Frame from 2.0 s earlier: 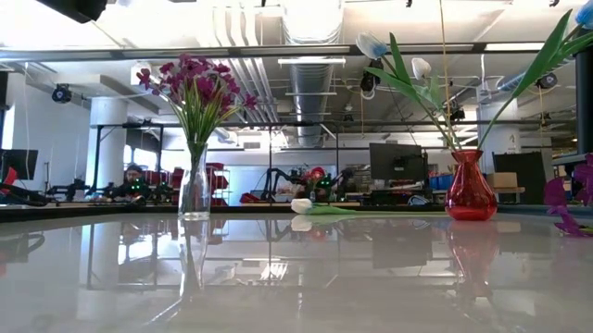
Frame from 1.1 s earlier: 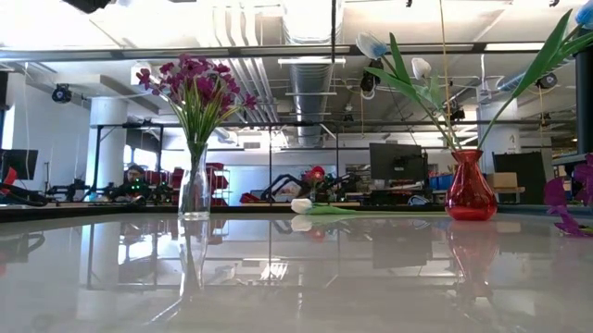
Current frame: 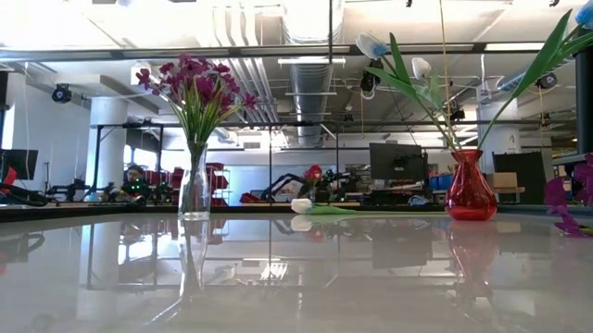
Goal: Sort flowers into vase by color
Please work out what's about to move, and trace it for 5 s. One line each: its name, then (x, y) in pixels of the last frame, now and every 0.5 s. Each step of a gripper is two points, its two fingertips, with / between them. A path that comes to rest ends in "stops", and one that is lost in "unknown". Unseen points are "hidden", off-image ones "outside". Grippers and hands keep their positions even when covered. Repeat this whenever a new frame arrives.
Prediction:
dark purple flower bunch: (331, 14) (286, 4) hidden (172, 20) (174, 38) (178, 64) (185, 81) (191, 92) (197, 101) (199, 106) (199, 108)
magenta flower bunch: (196, 111) (196, 111) (196, 111) (196, 111) (196, 111) (197, 111) (198, 112) (199, 113) (204, 113) (208, 113) (209, 113)
robot's left gripper: outside outside outside (169, 15)/(169, 15) (177, 53)/(177, 53) (180, 59)/(180, 59) (187, 69)/(187, 69) (193, 81)/(193, 81) (198, 91)/(198, 91) (201, 90)/(202, 90) (194, 93)/(203, 91)

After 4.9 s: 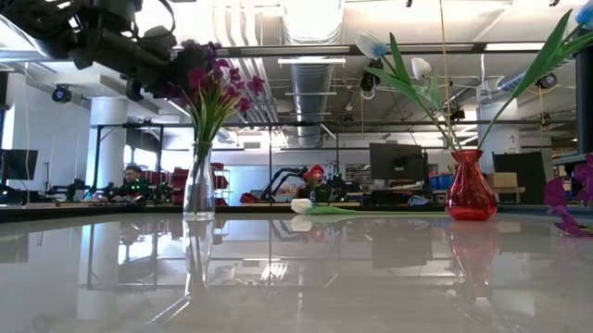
robot's left gripper: (196, 94)/(203, 92) (186, 99)/(199, 96) (159, 105)/(177, 99) (155, 63)/(169, 52) (185, 37)/(201, 33) (194, 76)/(211, 75) (204, 38)/(218, 26) outside outside outside (278, 11)/outside

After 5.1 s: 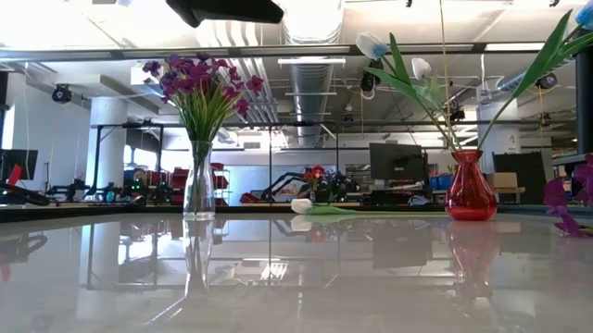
magenta flower bunch: (574, 198) (577, 200) (572, 165) (554, 74) (389, 6) (292, 11) (258, 19) (240, 39) (243, 42) stops
robot's left gripper: (280, 16)/outside (283, 19)/outside (285, 13)/outside outside outside (162, 11)/(170, 2) (156, 59)/(166, 53) (177, 102)/(185, 96) (181, 132)/(191, 127) (179, 146)/(191, 145) (190, 156)/(201, 156)
robot's right gripper: outside outside outside outside outside outside (262, 1)/(263, 2) (238, 36)/(239, 36) (240, 42)/(241, 42) stops

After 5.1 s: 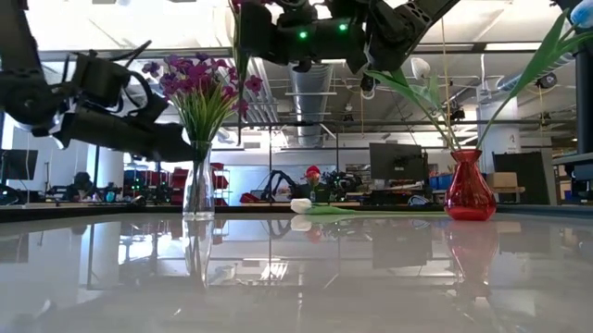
dark purple flower bunch: (191, 115) (191, 115) (193, 115) (196, 114) (206, 110) (212, 103) (211, 98) (209, 92) stops
magenta flower bunch: (243, 45) (243, 46) (241, 39) (242, 39) (243, 40) (242, 47) (239, 57) (237, 66) stops
clear glass vase: (199, 183) (199, 183) (202, 183) (208, 181) (218, 179) (224, 175) (226, 170) (228, 164) stops
magenta flower bunch: (208, 114) (208, 114) (209, 114) (210, 111) (216, 107) (220, 101) (219, 95) (217, 89) stops
robot's left gripper: (193, 157)/(204, 157) (205, 157)/(217, 158) (208, 165)/(215, 165) (213, 166)/(219, 163) (222, 164)/(227, 160) (230, 157)/(235, 154) (233, 149)/(238, 147) (234, 144)/(238, 141) (233, 144)/(239, 141) (233, 145)/(238, 143) (231, 148)/(236, 146)
robot's right gripper: (241, 44)/(242, 44) (240, 45)/(241, 46) (239, 33)/(240, 33) (243, 30)/(244, 30) (243, 29)/(244, 30) (240, 40)/(240, 41) (238, 51)/(239, 51) (237, 60)/(238, 60) (236, 63)/(238, 65) (235, 66)/(243, 71) (238, 61)/(242, 63)

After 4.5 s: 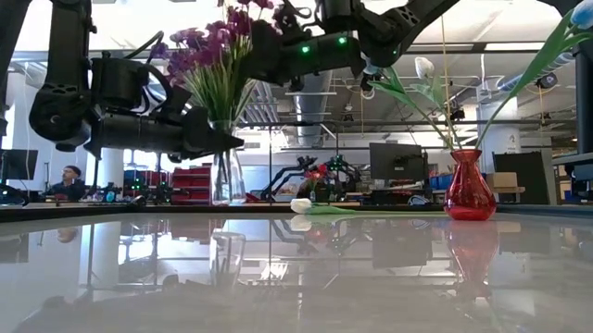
dark purple flower bunch: (208, 92) (208, 89) (208, 86) (211, 83) (210, 83) (204, 93) (198, 105) stops
magenta flower bunch: (235, 64) (233, 68) (231, 71) (230, 73) (228, 76) (223, 88) (217, 104) (214, 108) (213, 111) (214, 111) (218, 111)
clear glass vase: (226, 165) (228, 162) (231, 159) (234, 155) (234, 154) (221, 166) (207, 181) (205, 182) (203, 183) (205, 183) (210, 182)
magenta flower bunch: (216, 89) (217, 86) (218, 83) (219, 80) (219, 80) (216, 91) (211, 106) (209, 109) (207, 111) (209, 111) (214, 111)
robot's left gripper: (233, 146)/(238, 143) (231, 148)/(236, 146) (238, 140)/(243, 137) (240, 137)/(245, 134) (240, 134)/(245, 130) (223, 147)/(230, 145) (213, 162)/(221, 163) (211, 165)/(219, 164) (207, 171)/(220, 168) (193, 170)/(207, 163) (201, 155)/(212, 146)
robot's right gripper: (236, 65)/(244, 70) (238, 62)/(242, 64) (238, 68)/(239, 68) (238, 73)/(239, 73) (239, 76)/(239, 77) (239, 77)/(248, 82) (238, 78)/(250, 84) (240, 69)/(254, 77) (244, 63)/(258, 71) (250, 56)/(263, 65) (273, 37)/(286, 43)

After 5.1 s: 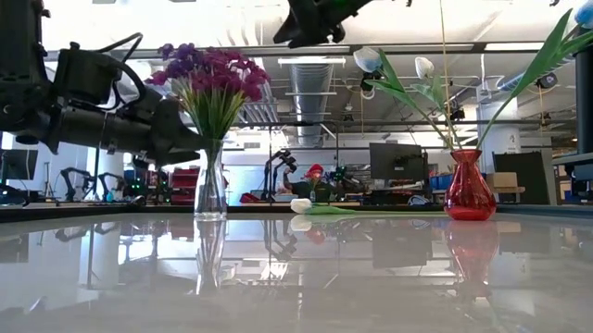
robot's left gripper: (200, 156)/(211, 147) (203, 160)/(212, 151) (204, 163)/(212, 154) (202, 167)/(211, 159) (202, 168)/(211, 159) (202, 168)/(211, 159) (202, 168)/(211, 159) (203, 174)/(211, 160) stops
robot's right gripper: (278, 40)/(290, 44) (304, 72)/(314, 76) (341, 105)/(350, 104) (385, 125)/(395, 124) (401, 139)/(413, 139) (418, 169)/(431, 168) (395, 177)/(407, 180) (375, 192)/(384, 193) (362, 205)/(367, 204) (358, 211)/(361, 210) (358, 219)/(358, 219)

